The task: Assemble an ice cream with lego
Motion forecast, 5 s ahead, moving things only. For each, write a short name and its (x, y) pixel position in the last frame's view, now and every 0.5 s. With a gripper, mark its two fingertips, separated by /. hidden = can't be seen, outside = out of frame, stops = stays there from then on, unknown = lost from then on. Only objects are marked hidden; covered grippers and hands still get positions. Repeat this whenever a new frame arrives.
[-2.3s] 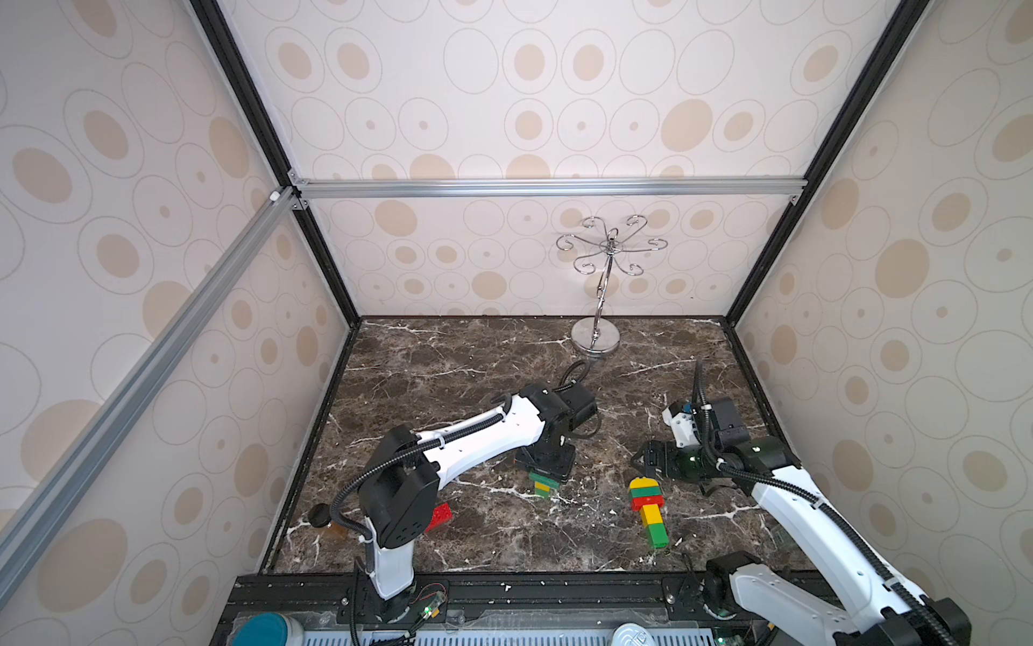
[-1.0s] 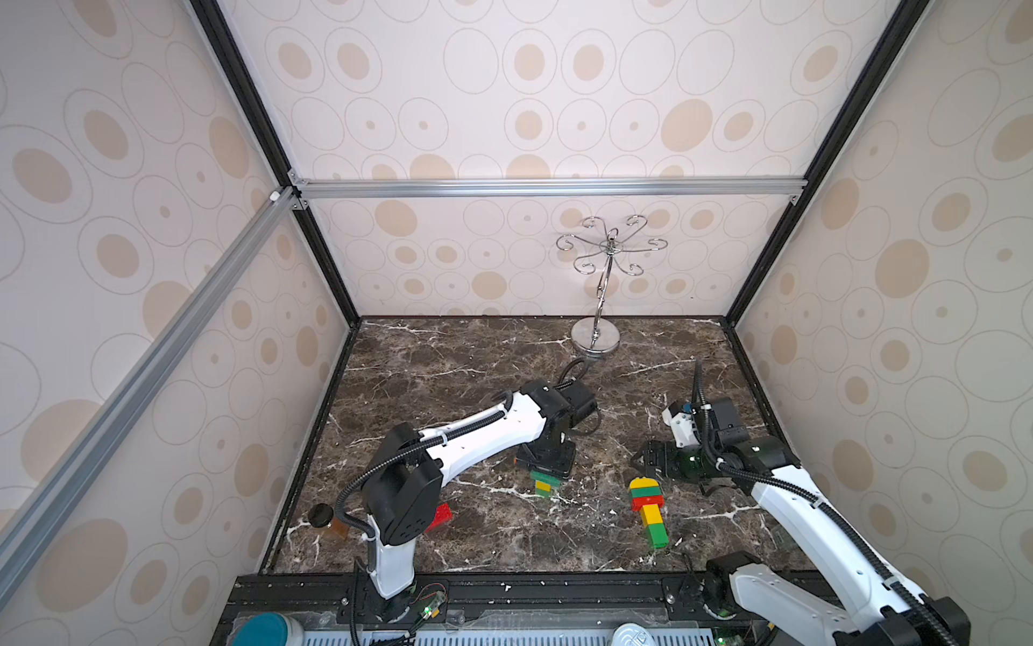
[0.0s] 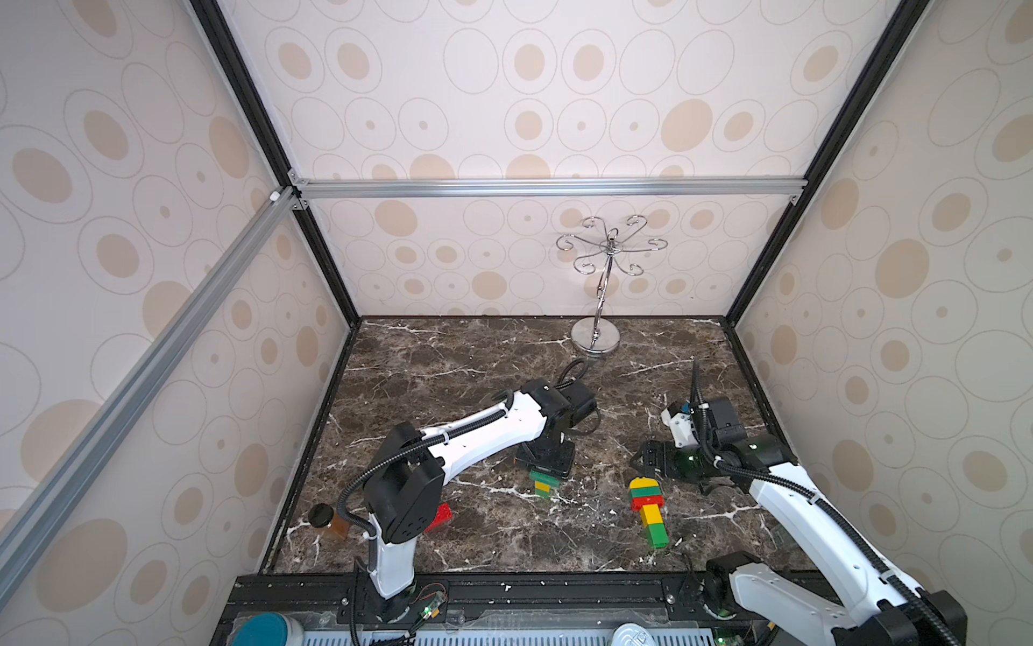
robot's left gripper: (533, 472)/(560, 480) (531, 471)/(558, 481) (532, 472)/(559, 482) (533, 472)/(561, 478) (531, 470)/(558, 482) (532, 473)/(559, 483) (534, 473)/(562, 477) (533, 473)/(563, 477) (531, 477)/(570, 483) (521, 464)/(568, 468) (453, 490)/(500, 485)

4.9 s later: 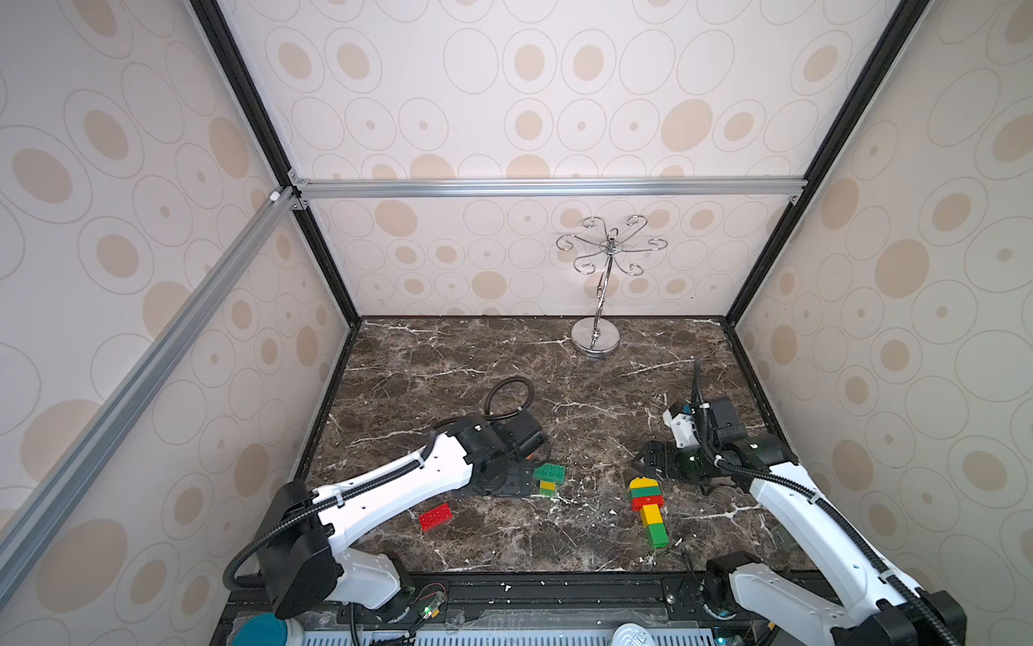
robot's left gripper: (470, 486)/(518, 484) (423, 515)/(467, 504) (419, 518)/(457, 503) (421, 526)/(455, 511) (423, 525)/(454, 511) (421, 523)/(452, 509) (423, 521)/(451, 509) (427, 513)/(455, 504) stops

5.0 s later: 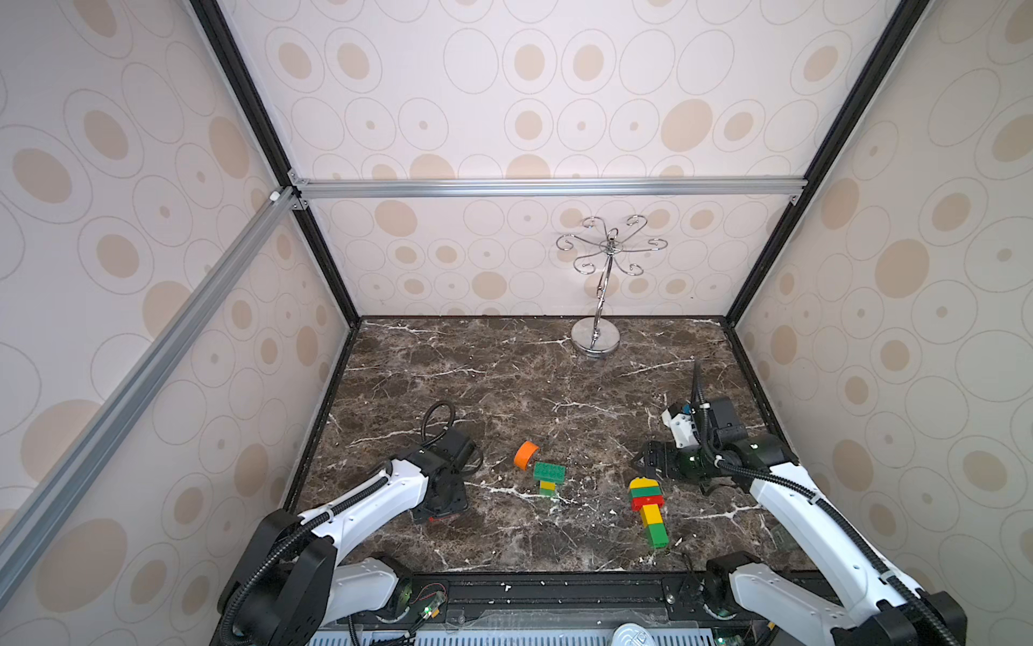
red long lego brick: (439, 510) (478, 494) (516, 478) (547, 466) stops
robot's left gripper: (429, 513)/(457, 505) (460, 472)/(489, 467) (517, 456)/(547, 458) (533, 464)/(563, 469) stops

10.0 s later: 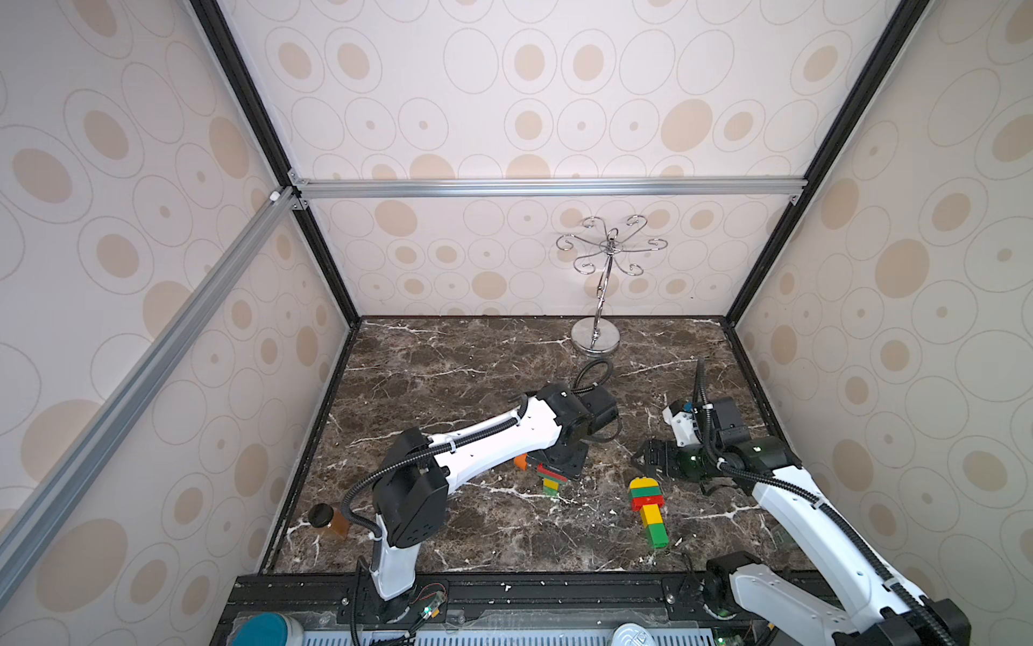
robot's left gripper: (539, 466)/(567, 477) (541, 465)/(570, 472) (543, 463)/(572, 468) (542, 464)/(573, 469) (545, 471)/(578, 477) (539, 467)/(579, 474) (539, 446)/(585, 453) (495, 419)/(543, 424) (481, 445)/(523, 455) (492, 447)/(533, 456) (482, 450)/(522, 457)

